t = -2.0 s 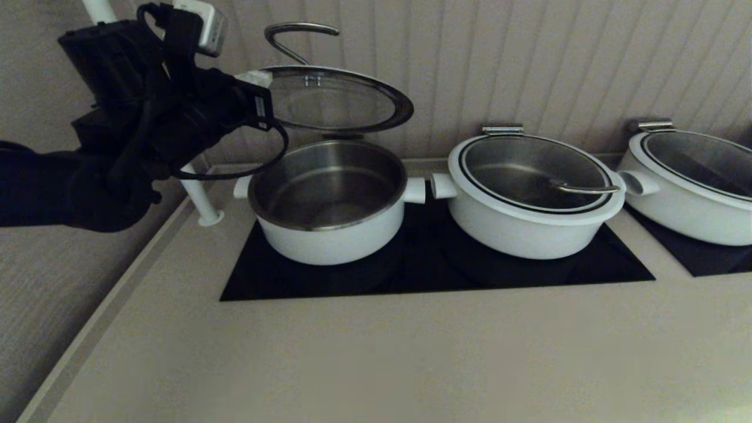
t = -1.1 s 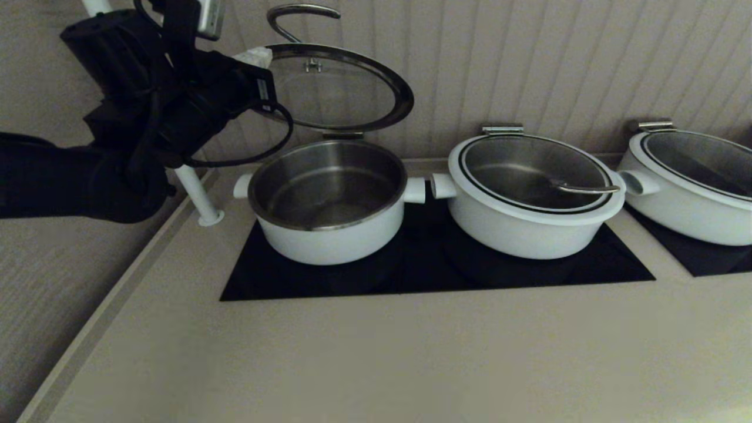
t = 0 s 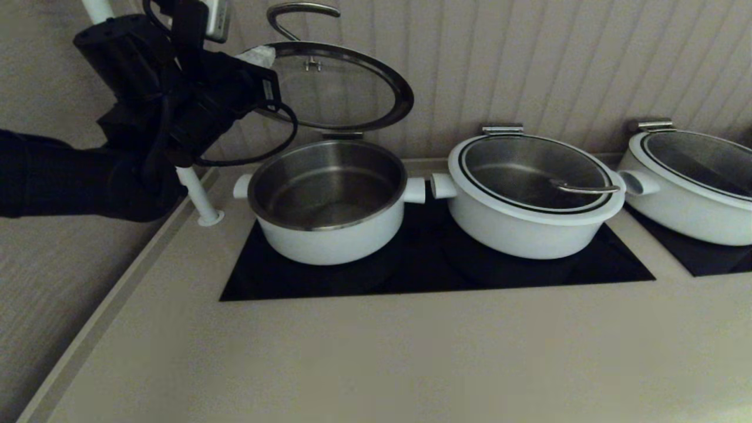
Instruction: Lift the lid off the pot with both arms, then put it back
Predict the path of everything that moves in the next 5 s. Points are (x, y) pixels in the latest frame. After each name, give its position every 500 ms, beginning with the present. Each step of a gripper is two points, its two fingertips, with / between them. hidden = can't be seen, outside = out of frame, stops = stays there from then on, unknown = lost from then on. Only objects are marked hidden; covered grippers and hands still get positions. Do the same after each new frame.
robot's left gripper: (268, 47)/(270, 47) (267, 48)/(269, 48) (264, 53)/(266, 54) (262, 59)/(264, 60) (251, 44)/(253, 45) (240, 32)/(242, 32) (257, 7)/(260, 9) (272, 14)/(274, 16) (264, 18)/(266, 20) (253, 13)/(255, 15) (258, 32)/(259, 33)

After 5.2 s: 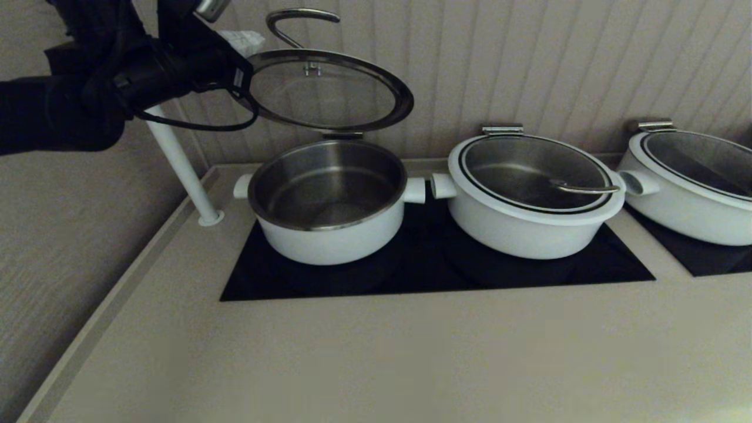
glass pot lid with white rim and metal handle: (324, 88) (324, 92) (324, 94) (324, 101) (324, 106) (324, 111) (324, 115) (324, 121) (323, 128) (323, 137) (323, 145)
robot's left gripper: (260, 35)/(261, 36) (260, 44)/(262, 45) (258, 46)/(260, 47) (257, 57)/(258, 58) (257, 76)/(258, 77) (255, 83)/(257, 85) (254, 90)/(256, 92) (254, 99)/(255, 101) (255, 115)/(257, 117) (257, 131)/(258, 133) (258, 145)/(260, 146)

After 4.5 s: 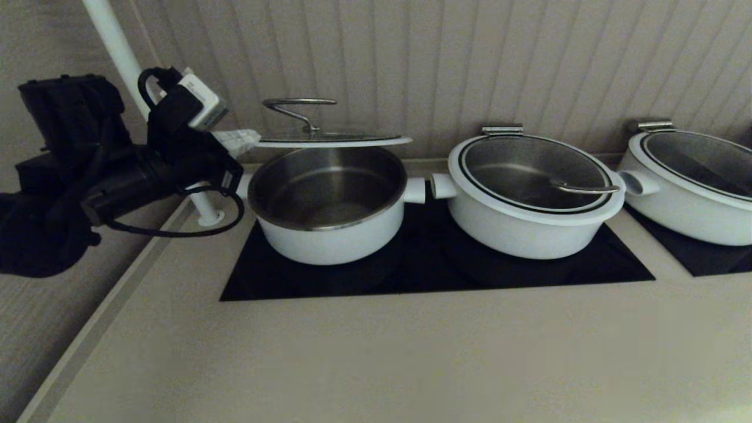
glass pot lid with white rim and metal handle: (323, 137) (323, 145) (323, 156) (323, 160) (324, 166) (324, 169) stops
robot's left gripper: (257, 133)/(259, 134) (258, 146)/(260, 148) (260, 164)/(261, 165) (261, 174)/(262, 175) (263, 194)/(265, 195) (265, 203)/(267, 205) (266, 214)/(268, 215) (245, 198)/(246, 199) (247, 167)/(249, 168) (274, 173)/(275, 174) (278, 199)/(279, 200)

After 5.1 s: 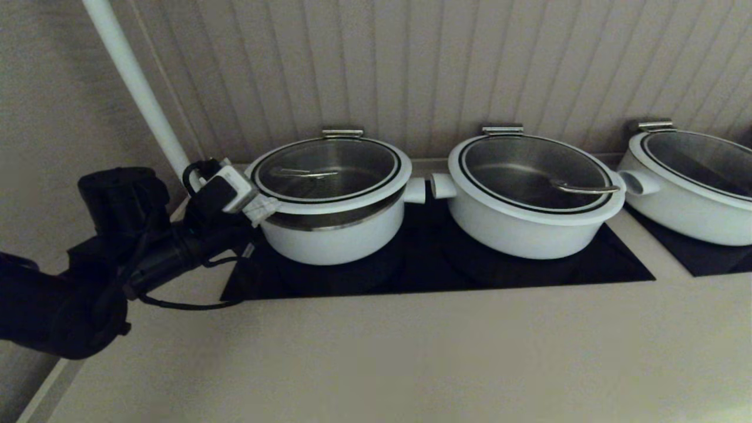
robot's left gripper: (278, 201)/(279, 202) (280, 210)/(282, 212) (284, 218)/(285, 219) (284, 230)/(286, 231) (280, 226)/(281, 227) (252, 221)/(254, 223) (199, 242)/(201, 243) (131, 284)/(133, 286) (84, 323)/(87, 324) (56, 395)/(59, 396) outside

